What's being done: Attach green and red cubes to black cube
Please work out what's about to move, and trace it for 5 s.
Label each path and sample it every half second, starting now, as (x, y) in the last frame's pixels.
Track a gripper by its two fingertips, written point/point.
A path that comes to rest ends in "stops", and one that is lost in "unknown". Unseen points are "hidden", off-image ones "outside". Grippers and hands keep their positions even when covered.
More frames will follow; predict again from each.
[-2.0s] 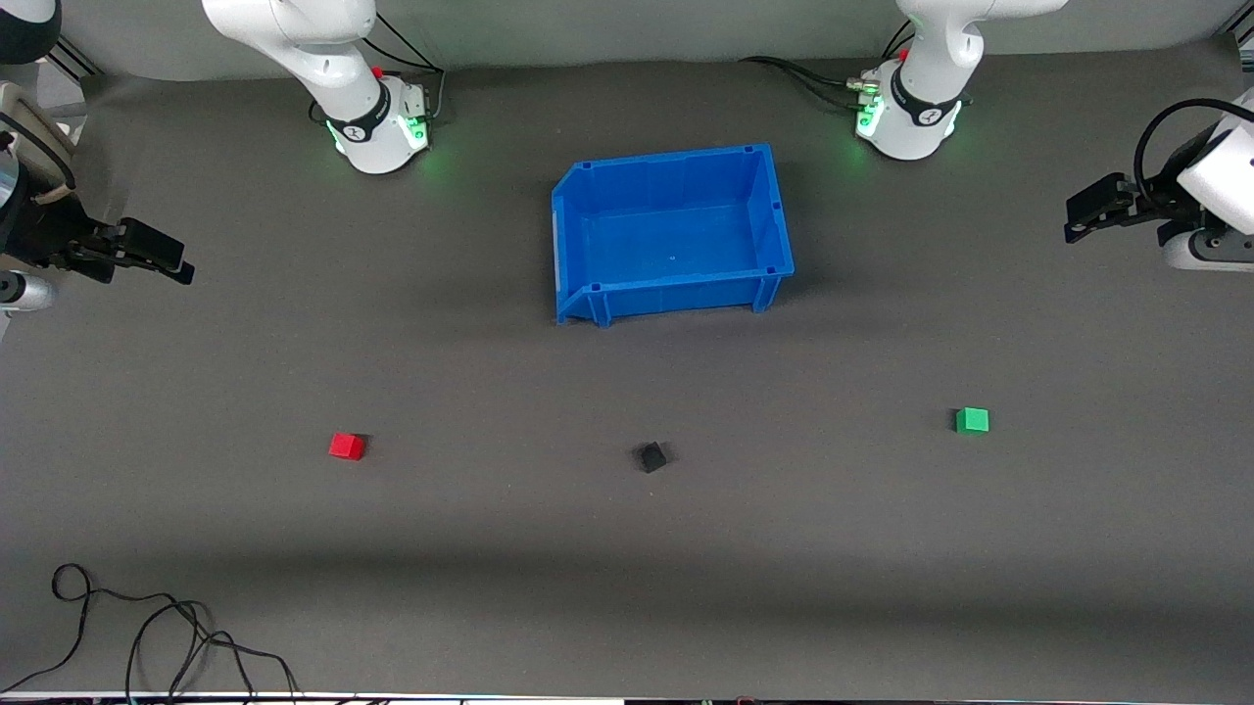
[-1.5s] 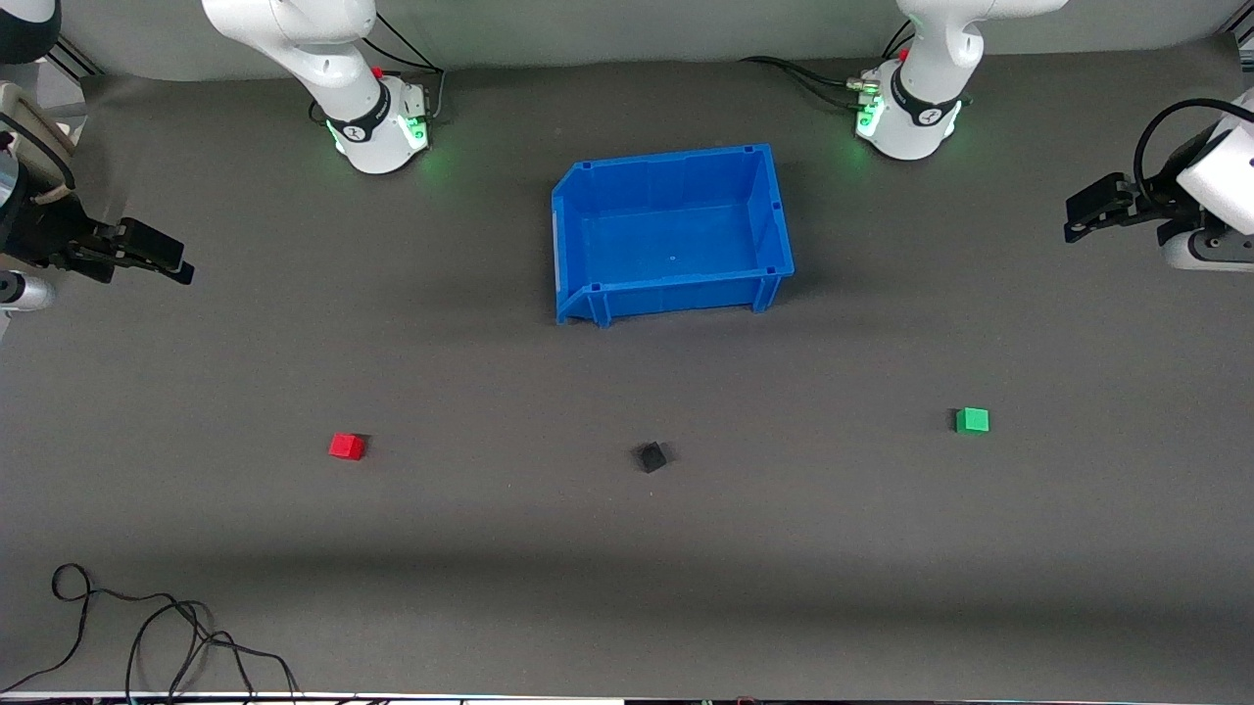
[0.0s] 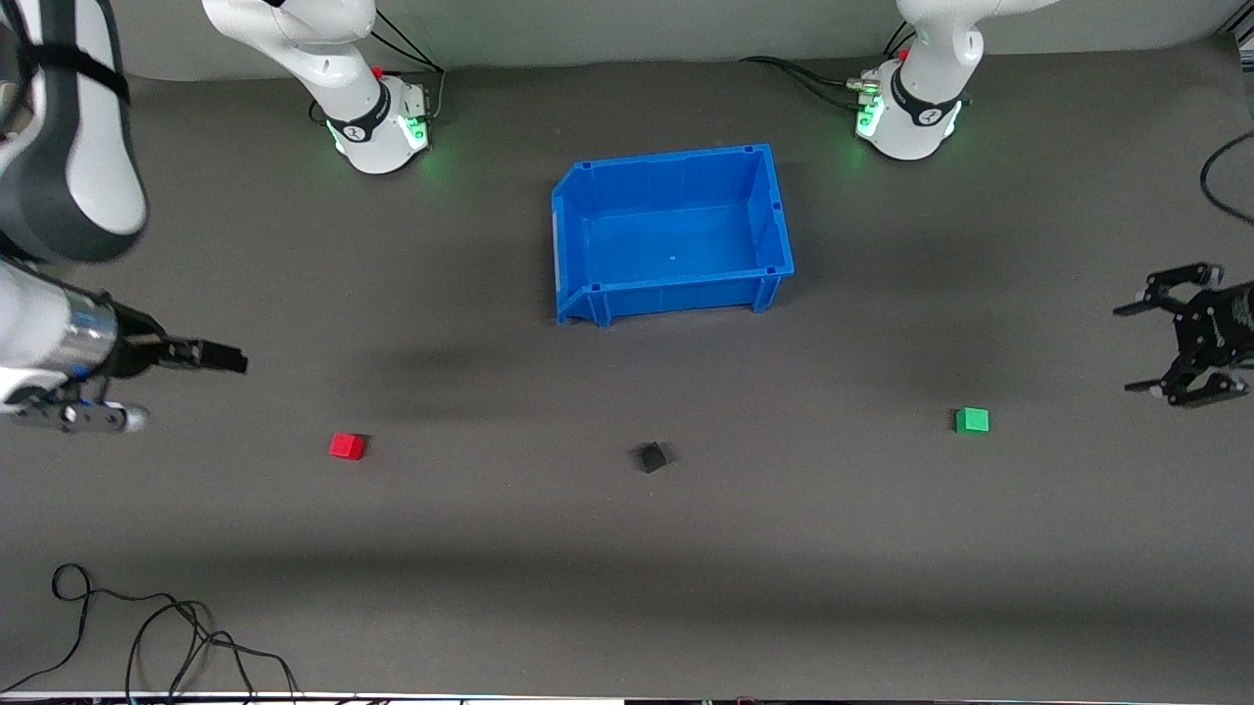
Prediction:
red cube: (347, 446) (347, 446) (347, 446) (347, 446) (347, 446) (347, 446) (348, 446) (354, 450) (368, 461) (444, 467) (513, 475)
green cube: (972, 421) (972, 421) (972, 421) (972, 421) (972, 421) (972, 423) (933, 435) (866, 442) (759, 441) (707, 440) (684, 440)
robot's left gripper: (1130, 383)/(1120, 314) (1085, 438)/(1067, 376) (1031, 457)/(1018, 401) (1006, 453)/(1000, 400) (984, 450)/(978, 399) (975, 438)/(972, 414) (971, 453)/(966, 431) (863, 457)/(859, 434) (758, 456)/(752, 433) (708, 452)/(699, 431) (687, 453)/(677, 432)
robot's right gripper: (179, 359)/(242, 363) (236, 415)/(291, 420) (284, 435)/(333, 440) (304, 443)/(349, 452) (319, 447)/(361, 457) (330, 450)/(367, 458) (338, 452)/(361, 458) (339, 454)/(358, 459) (349, 462)/(364, 474) (443, 464)/(450, 484) (514, 464)/(515, 486)

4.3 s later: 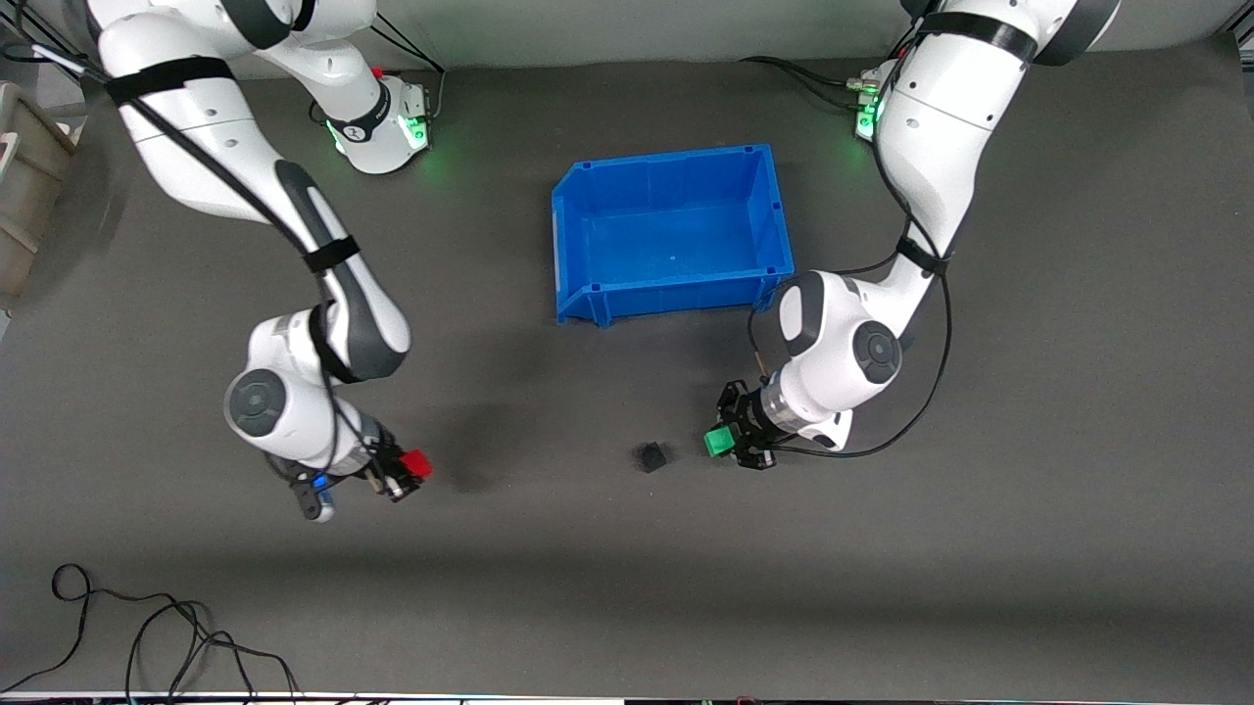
red cube: (413, 466) (492, 470) (545, 484) (563, 494) (581, 493) (600, 478) (619, 464) (620, 460) (625, 456) stops
green cube: (719, 441) (688, 439) (680, 443) (675, 440) (672, 440) (673, 443) stops
robot's left gripper: (722, 454)/(714, 433) (690, 451)/(680, 431) (684, 456)/(674, 436) (675, 453)/(667, 432) (676, 453)/(668, 432) (677, 456)/(667, 436) (677, 458)/(671, 438) (672, 461)/(667, 438) (688, 476)/(683, 426) (781, 473)/(788, 417) (942, 418)/(972, 363)
robot's right gripper: (406, 463)/(416, 482) (490, 463)/(492, 485) (541, 477)/(541, 499) (557, 496)/(555, 518) (584, 488)/(582, 509) (619, 460)/(619, 481) (614, 458)/(615, 479) (611, 456)/(613, 476) (618, 450)/(620, 471) (618, 441)/(622, 475) (572, 444)/(579, 499)

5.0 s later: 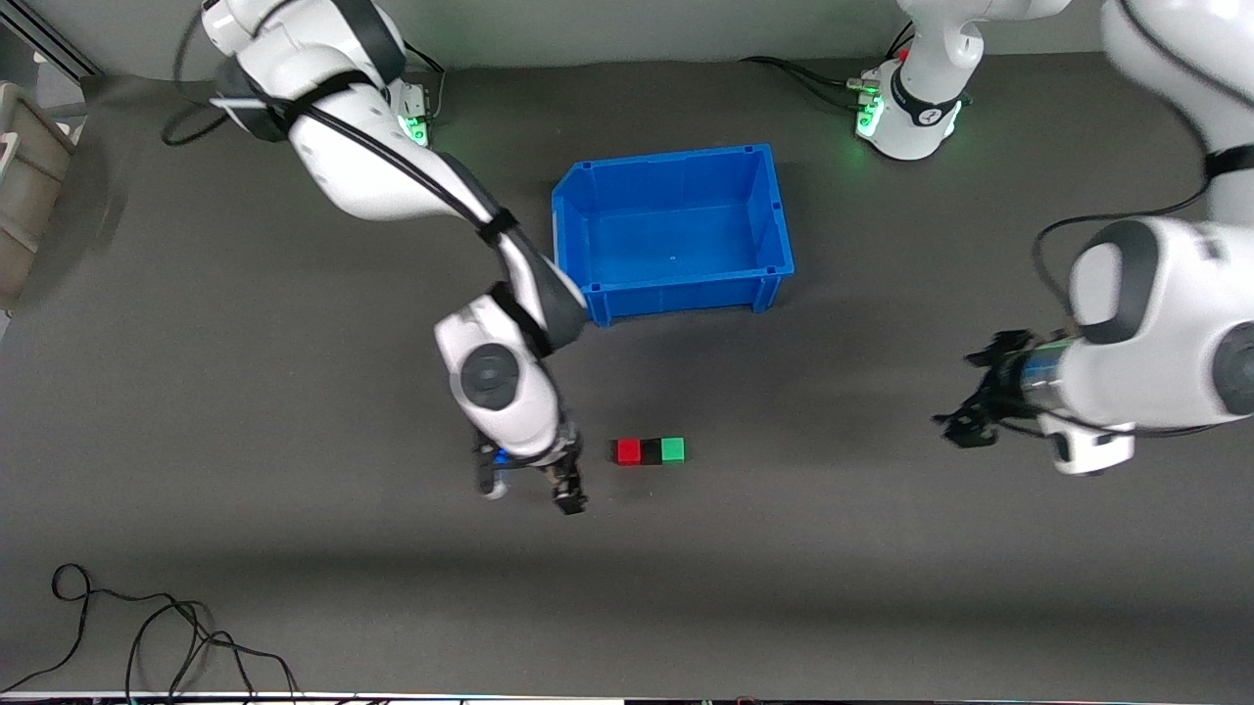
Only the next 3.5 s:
robot's left gripper: (942, 418)/(972, 363) (1022, 346)/(1075, 304) (1052, 281)/(1129, 270) (1059, 282)/(1143, 283) (1054, 287)/(1138, 290) (1059, 290)/(1144, 296) (1064, 286)/(1150, 291) (1065, 281)/(1151, 285)
robot's right gripper: (572, 444)/(579, 499) (384, 377)/(411, 439) (143, 313)/(199, 347) (77, 344)/(151, 353) (115, 343)/(187, 348) (125, 313)/(194, 319) (106, 306)/(178, 313) (108, 306)/(180, 312)

